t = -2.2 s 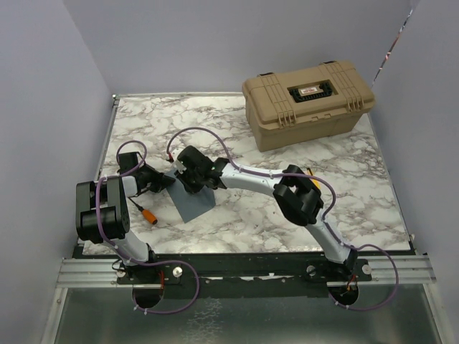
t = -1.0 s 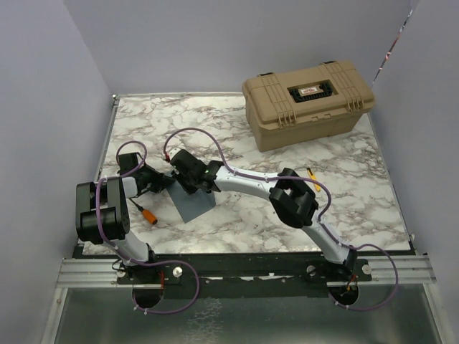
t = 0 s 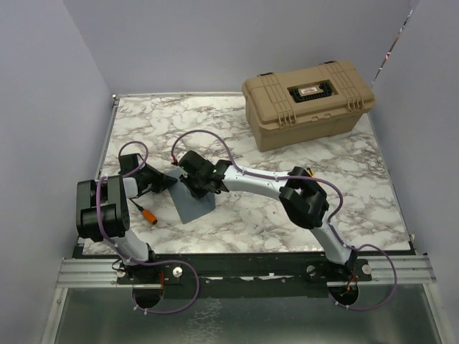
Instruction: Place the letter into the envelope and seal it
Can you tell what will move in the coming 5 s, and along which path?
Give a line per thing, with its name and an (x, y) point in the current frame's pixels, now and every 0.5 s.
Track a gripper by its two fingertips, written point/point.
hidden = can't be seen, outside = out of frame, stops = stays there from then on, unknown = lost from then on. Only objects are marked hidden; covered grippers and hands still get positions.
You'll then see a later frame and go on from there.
robot's left gripper: (176, 180)/(176, 180) (182, 177)/(184, 174) (182, 177)/(185, 173) (182, 180)/(186, 175) (182, 180)/(186, 176) (182, 179)/(185, 175) (181, 186)/(182, 185) (181, 195)/(181, 195) stops
robot's right gripper: (194, 194)/(197, 191) (225, 167)/(229, 166) (254, 173)/(256, 174) (252, 171)/(254, 172) (259, 168)/(262, 172) (266, 162)/(272, 168) (248, 172)/(250, 173) (225, 185)/(226, 185) (217, 191)/(217, 191) (207, 192)/(208, 192) (200, 195)/(201, 195)

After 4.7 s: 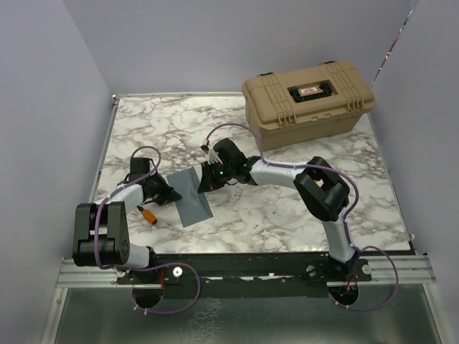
grey-blue envelope: (189, 196) (189, 196) (189, 196) (191, 198) (195, 201) stops
robot's left gripper: (181, 196)/(181, 196) (181, 195)/(181, 195) (184, 176)/(184, 176) (193, 170)/(193, 170) (195, 176)/(195, 176) (191, 179)/(191, 179) (191, 179)/(191, 179) (190, 179)/(190, 179) (190, 179)/(190, 179) (191, 180)/(191, 180) (191, 186)/(191, 186)
robot's right gripper: (199, 191)/(200, 190) (199, 194)/(200, 193) (199, 195)/(201, 193) (202, 196)/(204, 192) (204, 199)/(205, 195) (191, 189)/(195, 186) (189, 192)/(192, 190) (192, 195)/(194, 193) (197, 201)/(200, 198) (196, 204)/(201, 200) (196, 205)/(202, 200)

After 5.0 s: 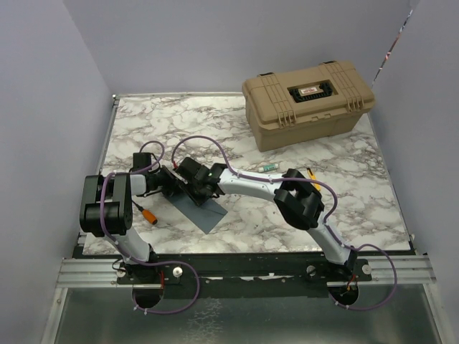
robot's right gripper: (197, 205)/(202, 200) (203, 206)/(207, 202) (208, 207)/(211, 205) (223, 212)/(224, 212) (200, 193)/(201, 192) (194, 196)/(195, 195) (197, 203)/(198, 202) (199, 205)/(199, 204) (205, 203)/(205, 203) (212, 203)/(213, 203) (199, 195)/(202, 192)

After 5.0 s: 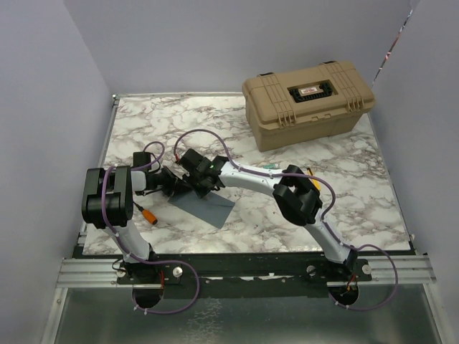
robot's left gripper: (192, 187)/(192, 187) (193, 187)/(193, 187) (193, 187)/(193, 187) (193, 187)/(193, 187) (193, 186)/(193, 186) (188, 160)/(191, 156) (198, 164)/(215, 155) (196, 162)/(215, 153) (194, 166)/(214, 158) (192, 168)/(212, 160) (196, 162)/(215, 154)
robot's right gripper: (199, 195)/(202, 192) (207, 200)/(211, 196) (214, 201)/(214, 201) (220, 205)/(220, 204) (233, 204)/(234, 203) (257, 175)/(269, 175) (270, 166)/(282, 170) (266, 160)/(276, 166) (272, 169)/(279, 173) (275, 176)/(278, 177) (249, 158)/(252, 158)

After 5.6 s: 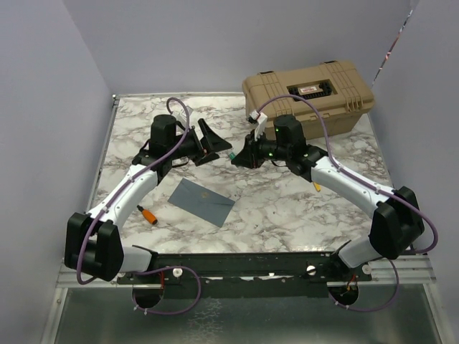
green and white glue stick: (235, 159) (232, 163) (229, 168) (227, 169) (229, 165) (222, 131) (214, 100) (220, 96) (221, 98) (223, 116) (224, 130)
robot's left gripper: (220, 155)/(231, 145) (226, 165)/(231, 159) (228, 166)/(230, 163) (227, 168)/(230, 164) (228, 166)/(229, 165) (222, 130)/(223, 129) (212, 98)/(213, 99) (221, 95)/(222, 96) (221, 95)/(223, 97) (207, 115)/(227, 125) (220, 132)/(227, 136)
robot's right gripper: (233, 160)/(234, 159) (232, 164)/(232, 162) (229, 171)/(230, 169) (228, 170)/(229, 167) (227, 170)/(230, 165) (250, 119)/(259, 124) (241, 101)/(240, 116) (229, 91)/(225, 105) (225, 94)/(224, 98) (227, 105)/(229, 106) (222, 130)/(223, 128)

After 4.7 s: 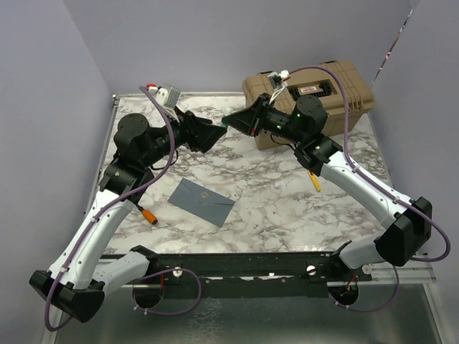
green and white glue stick: (224, 125) (224, 133) (222, 136) (222, 137) (218, 133) (217, 127) (214, 121) (215, 120) (215, 120) (210, 119) (200, 110)
robot's left gripper: (212, 121)/(225, 127) (220, 140)/(228, 145) (222, 144)/(225, 147) (225, 144)/(227, 146) (222, 141)/(225, 142) (222, 134)/(224, 135) (221, 129)/(223, 130) (218, 126)/(224, 129) (215, 123)/(223, 124) (218, 124)/(219, 124) (202, 113)/(204, 112)
robot's right gripper: (224, 118)/(225, 117) (221, 133)/(222, 130) (219, 137)/(219, 135) (219, 139)/(219, 137) (222, 151)/(224, 142) (215, 148)/(216, 143) (214, 139)/(214, 139) (214, 138)/(214, 137) (213, 140)/(213, 139) (210, 139)/(211, 139) (202, 125)/(203, 123)

